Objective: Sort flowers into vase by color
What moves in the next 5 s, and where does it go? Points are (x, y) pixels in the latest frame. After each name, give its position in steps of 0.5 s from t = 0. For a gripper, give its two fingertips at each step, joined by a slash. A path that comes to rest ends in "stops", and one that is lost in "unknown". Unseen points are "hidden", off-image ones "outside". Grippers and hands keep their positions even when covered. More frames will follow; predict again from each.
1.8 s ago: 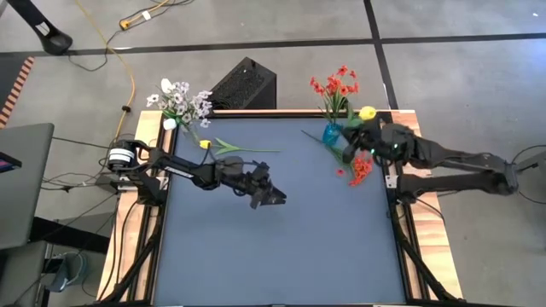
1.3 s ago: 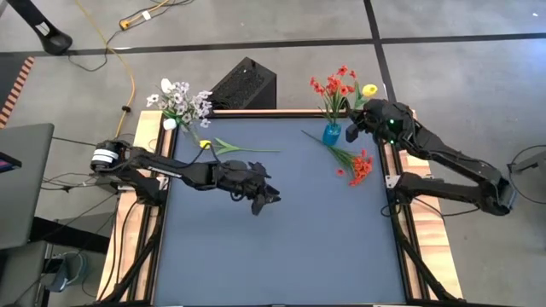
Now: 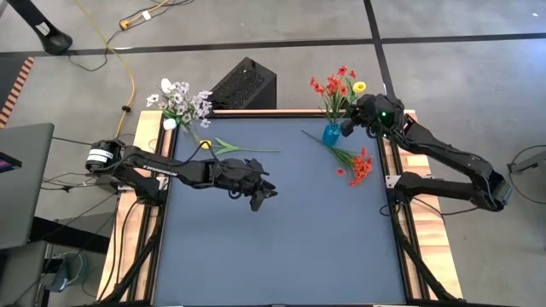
yellow tulip: (352, 98) (343, 101) (337, 111) (334, 126) (334, 130) (334, 129) (334, 129) (332, 128) stops
red flower bunch: (347, 160) (347, 160) (347, 160) (347, 160) (347, 160) (347, 160) (347, 160) (347, 161) (348, 161) (342, 179) (328, 194)
robot's left gripper: (276, 188)/(278, 193) (275, 190)/(277, 194) (275, 191)/(277, 196) (274, 192)/(275, 196) (265, 185)/(268, 189) (254, 152)/(258, 158) (257, 163)/(260, 169) (264, 172)/(266, 178) (262, 174)/(265, 180) (264, 180)/(266, 186) (280, 188)/(281, 194)
robot's right gripper: (344, 106)/(344, 105) (340, 111)/(340, 111) (335, 117)/(337, 116) (338, 135)/(346, 128) (339, 155)/(345, 148) (335, 179)/(337, 169) (335, 178)/(339, 167) (332, 159)/(341, 151) (333, 161)/(341, 154) (331, 175)/(331, 174) (324, 197)/(324, 197)

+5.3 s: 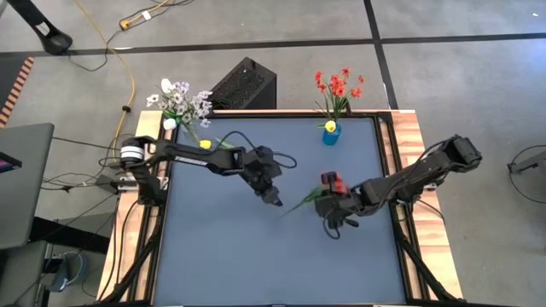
red flower bunch: (321, 192) (314, 189) (314, 188) (319, 187) (328, 165) (334, 154) (335, 155) (335, 155) (340, 154) (360, 148) (376, 128)
robot's left gripper: (280, 201)/(282, 204) (284, 214)/(286, 216) (283, 216)/(283, 216) (283, 213)/(283, 213) (294, 201)/(294, 201) (303, 194)/(303, 194) (304, 195)/(304, 195) (304, 196)/(304, 196) (304, 194)/(304, 198) (291, 183)/(292, 191) (283, 172)/(287, 180)
robot's right gripper: (317, 198)/(317, 198) (307, 196)/(307, 195) (307, 199)/(307, 197) (313, 209)/(312, 204) (327, 219)/(328, 206) (335, 206)/(335, 197) (309, 194)/(309, 184) (300, 191)/(300, 183) (300, 186)/(300, 186) (324, 180)/(324, 179) (360, 130)/(361, 130)

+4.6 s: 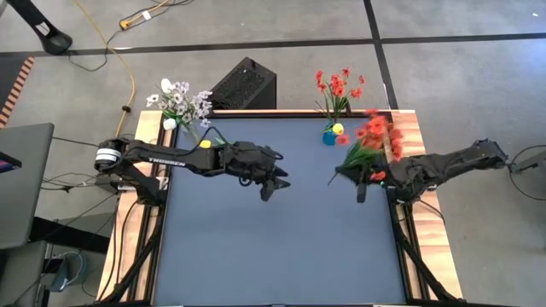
red flower bunch: (369, 146) (378, 124) (377, 113) (368, 110) (359, 107) (354, 107) (353, 110) (356, 111) stops
robot's left gripper: (289, 178)/(291, 186) (283, 171)/(287, 180) (283, 171)/(287, 179) (280, 172)/(284, 180) (280, 172)/(284, 181) (279, 173)/(283, 181) (279, 173)/(283, 181) (266, 164)/(271, 173) (251, 149)/(253, 158) (245, 145)/(246, 155) (240, 156)/(240, 157)
robot's right gripper: (333, 172)/(333, 171) (359, 128)/(360, 127) (345, 118)/(346, 117) (342, 115)/(342, 115) (338, 118)/(339, 118) (336, 121)/(340, 119) (333, 135)/(342, 129) (333, 159)/(339, 151) (328, 194)/(332, 187) (328, 201)/(333, 194) (329, 205)/(333, 196)

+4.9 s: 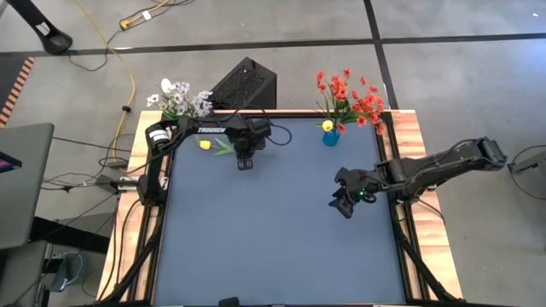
yellow tulip: (229, 148) (240, 180) (251, 213) (252, 223) (251, 226) (253, 227) (259, 229) (265, 232) (278, 166) (269, 153) (264, 142)
robot's left gripper: (240, 152)/(240, 156) (250, 182)/(250, 182) (271, 211)/(271, 211) (272, 213)/(272, 213) (271, 217)/(271, 217) (271, 219)/(271, 219) (277, 213)/(277, 216) (291, 179)/(290, 184) (287, 177)/(286, 180) stops
robot's right gripper: (329, 205)/(333, 196) (324, 212)/(325, 203) (307, 224)/(305, 213) (296, 211)/(294, 201) (299, 203)/(297, 194) (299, 200)/(299, 198) (306, 215)/(306, 215) (323, 226)/(323, 226) (319, 201)/(319, 201) (301, 193)/(301, 193) (292, 191)/(292, 191)

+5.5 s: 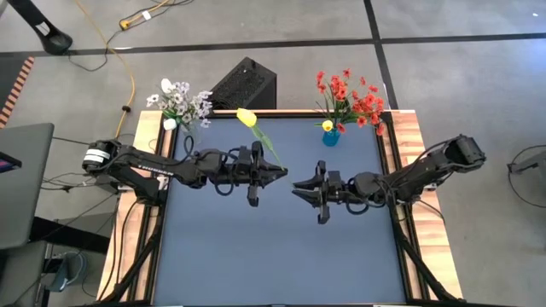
yellow tulip: (262, 136) (285, 153) (285, 155) (287, 156) (290, 155) (314, 145) (352, 130) (390, 114) (394, 115) (405, 112) (412, 106)
robot's left gripper: (287, 171)/(287, 171) (285, 188)/(285, 188) (286, 188)/(286, 188) (286, 187)/(286, 187) (285, 187)/(285, 187) (281, 177)/(282, 184) (280, 175)/(282, 183) (278, 177)/(280, 184) (275, 178)/(277, 185) stops
robot's right gripper: (292, 191)/(292, 186) (299, 190)/(299, 176) (287, 186)/(288, 173) (278, 188)/(279, 175) (279, 182)/(279, 181) (306, 172)/(306, 172) (344, 154)/(344, 153) (366, 136)/(366, 135) (372, 135)/(372, 135) (385, 130)/(385, 130) (396, 126)/(396, 126)

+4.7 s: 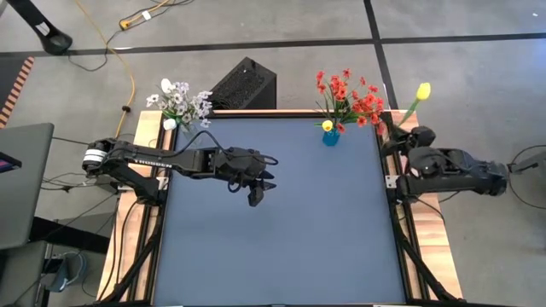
yellow tulip: (328, 126) (328, 126) (328, 126) (328, 126) (328, 126) (328, 126) (328, 126) (325, 122) (322, 118) (318, 116) (314, 113)
red flower bunch: (357, 112) (357, 112) (357, 112) (357, 112) (357, 112) (357, 112) (357, 112) (356, 110) (354, 108) (347, 112) (339, 117)
yellow tulip: (410, 109) (414, 104) (402, 97) (396, 90) (405, 89) (423, 90) (420, 105) (403, 103) (387, 102) (373, 108) (360, 116)
robot's right gripper: (392, 126)/(392, 126) (392, 124)/(392, 124) (386, 123)/(386, 123) (381, 113)/(381, 113) (381, 109)/(381, 109) (393, 105)/(393, 105) (384, 112)/(384, 112) (367, 115)/(367, 115) (359, 109)/(360, 109) (348, 114)/(349, 115) (337, 118)/(340, 119)

